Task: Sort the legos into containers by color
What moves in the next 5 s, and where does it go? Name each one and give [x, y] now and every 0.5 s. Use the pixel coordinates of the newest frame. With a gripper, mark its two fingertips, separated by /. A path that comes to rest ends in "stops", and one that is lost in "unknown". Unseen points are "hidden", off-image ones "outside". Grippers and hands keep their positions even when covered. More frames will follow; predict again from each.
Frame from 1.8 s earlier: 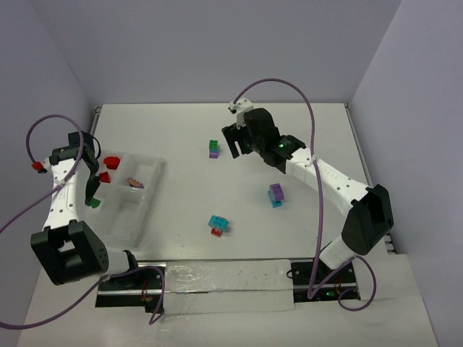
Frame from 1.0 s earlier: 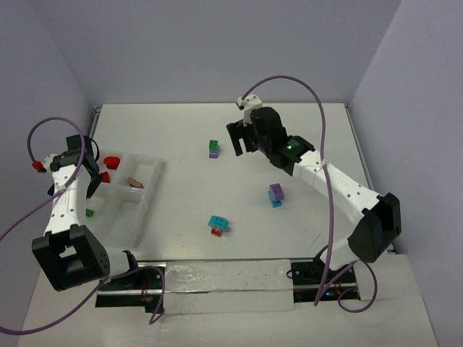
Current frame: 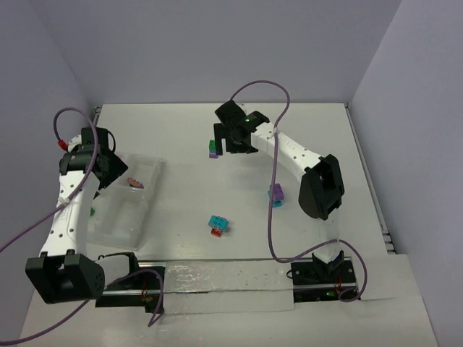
green square lego: [213, 145] [213, 145] hidden [213, 145] hidden hidden [200, 163] [197, 163] [195, 154] [194, 147] [192, 146]
teal square lego: [213, 150] [213, 150] hidden [213, 150] [214, 151] [212, 155] [201, 166] [195, 168] [191, 160] [189, 152] [187, 151]
purple lego with orange pattern: [213, 153] [213, 153] [213, 153] [213, 153] [214, 154] [212, 160] [199, 171] [191, 173] [187, 165] [184, 157] [182, 156]
robot's left gripper: [99, 192]/[119, 174] [100, 177]/[122, 160] [104, 178]/[125, 161] [108, 176]/[129, 159] [112, 175]/[133, 158] [117, 174]/[138, 159] [154, 170]/[167, 158] [167, 165]/[174, 155] [171, 164]/[177, 155] [174, 163]/[178, 156] [178, 162]/[178, 156]
robot's right gripper: [223, 154]/[247, 152] [211, 158]/[235, 157] [206, 153]/[225, 153] [207, 146]/[221, 146] [211, 147]/[218, 147] [211, 154]/[219, 154] [203, 163]/[210, 163] [198, 166]/[204, 166] [196, 161]/[201, 161] [195, 150]/[199, 151] [193, 148]/[196, 149]

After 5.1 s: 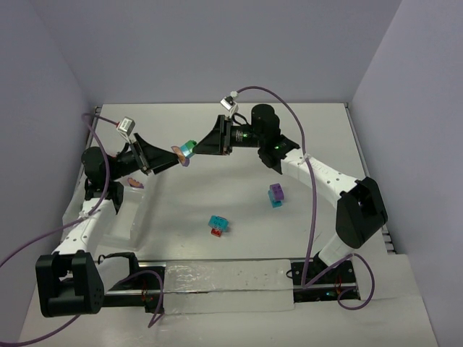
green square lego: [192, 145] [191, 147] [190, 148] [189, 149] [189, 151] [193, 155] [204, 162] [231, 172] [240, 180] stops
teal square lego: [187, 150] [186, 152] [185, 153] [184, 154] [185, 155] [184, 159] [180, 169] [167, 160] [164, 155] [169, 154] [175, 155]
purple lego with orange pattern: [181, 156] [181, 158] [180, 159] [178, 160] [177, 161] [177, 164] [173, 172] [161, 163] [159, 158] [163, 158] [169, 158]
robot's left gripper: [178, 160]/[177, 155] [184, 161]/[181, 156] [183, 160]/[181, 156] [184, 160]/[183, 157] [183, 159]/[183, 157] [184, 164]/[184, 162] [180, 172]/[181, 170] [161, 162]/[165, 158] [160, 160]/[164, 155] [161, 161]/[166, 156] [175, 159]/[177, 156]
robot's right gripper: [193, 149]/[196, 150] [193, 151]/[195, 152] [192, 152]/[193, 154] [190, 154]/[192, 155] [190, 155]/[192, 156] [192, 161]/[194, 162] [203, 166]/[209, 166] [233, 178]/[241, 178] [236, 183]/[248, 181] [228, 181]/[246, 179] [191, 158]/[201, 157]

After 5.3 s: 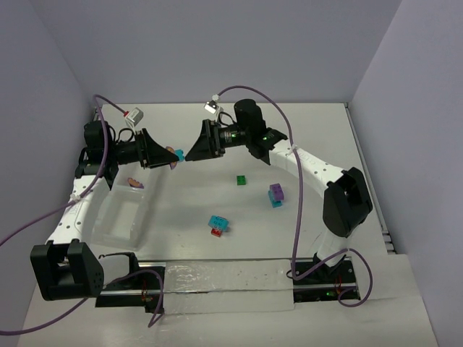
teal square lego: [179, 155] [181, 157] [181, 156] [185, 156] [201, 154] [217, 158] [248, 161] [258, 161] [264, 161] [263, 158] hidden
purple lego with orange pattern: [171, 158] [174, 159] [174, 158] [174, 158] [174, 158] [172, 154] [147, 164] [136, 168] [127, 170] [133, 174] [143, 169]
robot's left gripper: [177, 159]/[178, 157] [180, 160]/[180, 159] [180, 159]/[180, 158] [180, 159]/[180, 158] [180, 160]/[181, 159] [178, 153]/[180, 151] [145, 165]/[151, 159] [123, 173]/[129, 166] [121, 174]/[127, 168] [122, 175]/[134, 165] [124, 163]/[138, 151]
robot's right gripper: [185, 158]/[192, 158] [182, 152]/[185, 153] [181, 153]/[183, 154] [179, 155]/[180, 157] [197, 154]/[197, 156] [215, 154]/[220, 156] [249, 159]/[257, 160] [260, 164]/[269, 165] [261, 158]/[270, 158] [260, 156]/[268, 156] [253, 156]/[262, 156]

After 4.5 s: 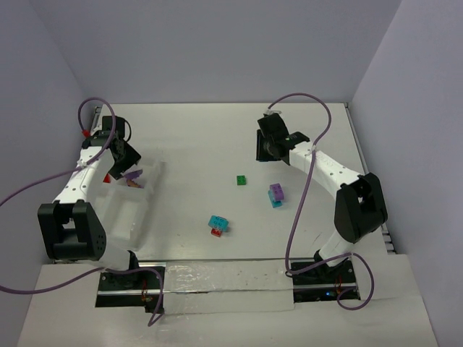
teal square lego: [263, 158] hidden [210, 158] [201, 167] [195, 173] [191, 173] [189, 173] [189, 173] [189, 173] [187, 175] [185, 178]
purple lego with orange pattern: [133, 174] [144, 169] [144, 169] hidden hidden hidden hidden hidden hidden hidden hidden
robot's left gripper: [122, 175]/[135, 164] [124, 161]/[138, 149] [159, 153]/[173, 144] [171, 163]/[183, 160] [165, 159]/[179, 164] [172, 163]/[185, 174] [181, 166]/[190, 177] [187, 168]/[195, 177] [189, 169]/[194, 175] [186, 172]/[191, 176] [184, 175]/[190, 178]
robot's right gripper: [259, 156]/[268, 156] [252, 156]/[260, 156] [209, 154]/[217, 153] [196, 162]/[203, 164] [187, 168]/[193, 172] [185, 168]/[190, 174] [184, 169]/[189, 175] [184, 170]/[189, 175] [184, 170]/[189, 175] [185, 167]/[190, 174] [188, 159]/[198, 171]

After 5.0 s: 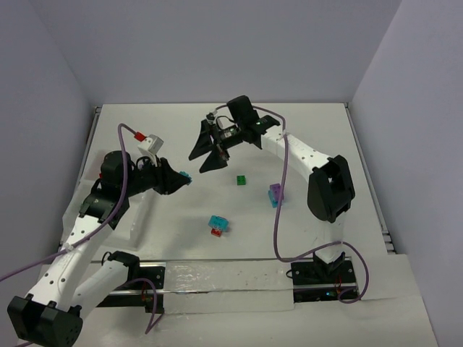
green square lego: [241, 180] [241, 180] [241, 180] [241, 180] [241, 180] [241, 180] [241, 180] [228, 173] [216, 145] [206, 146] [200, 146]
teal square lego: [185, 178] [153, 178] hidden hidden [129, 216] [121, 219] stops
robot's left gripper: [184, 176]/[189, 178] [149, 177]/[156, 175] [124, 199]/[130, 191] [122, 208]/[126, 200] [116, 208]/[131, 188] [121, 164]/[143, 149] [131, 159]/[155, 147] [150, 151]/[173, 142] [175, 157]/[194, 160] [190, 150]/[206, 159] [196, 147]/[208, 154]
robot's right gripper: [190, 158]/[200, 171] [215, 159]/[231, 168] [217, 161]/[234, 168] [221, 163]/[239, 170] [243, 172]/[267, 173] [237, 175]/[259, 173] [236, 181]/[249, 181] [225, 173]/[233, 173] [213, 143]/[217, 149] [203, 144]/[205, 151] [199, 144]/[202, 151]

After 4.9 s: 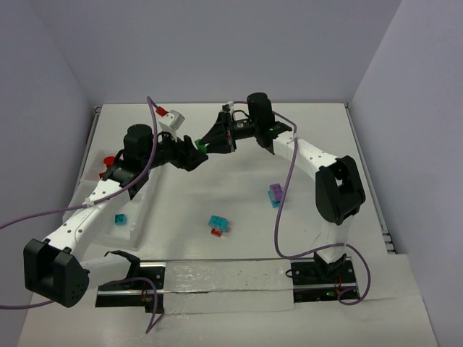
green square lego: [200, 146] [200, 146] [200, 147] [199, 147] hidden hidden hidden [97, 204] [99, 202] stops
robot's left gripper: [195, 148]/[208, 156] [198, 145]/[209, 152] [202, 146]/[207, 150] [194, 154]/[200, 156] [124, 169]/[131, 162] [89, 201]/[95, 193] [90, 207]/[95, 199] [84, 204]/[96, 186] [88, 183]/[105, 166] [119, 174]/[139, 160] [125, 171]/[145, 159]
robot's right gripper: [199, 144]/[202, 151] [200, 144]/[202, 151] [200, 145]/[202, 153] [201, 139]/[209, 158] [229, 134]/[246, 147] [232, 142]/[250, 154] [230, 138]/[249, 150] [229, 141]/[249, 152] [231, 149]/[254, 154] [222, 191]/[245, 182] [209, 214]/[228, 199]

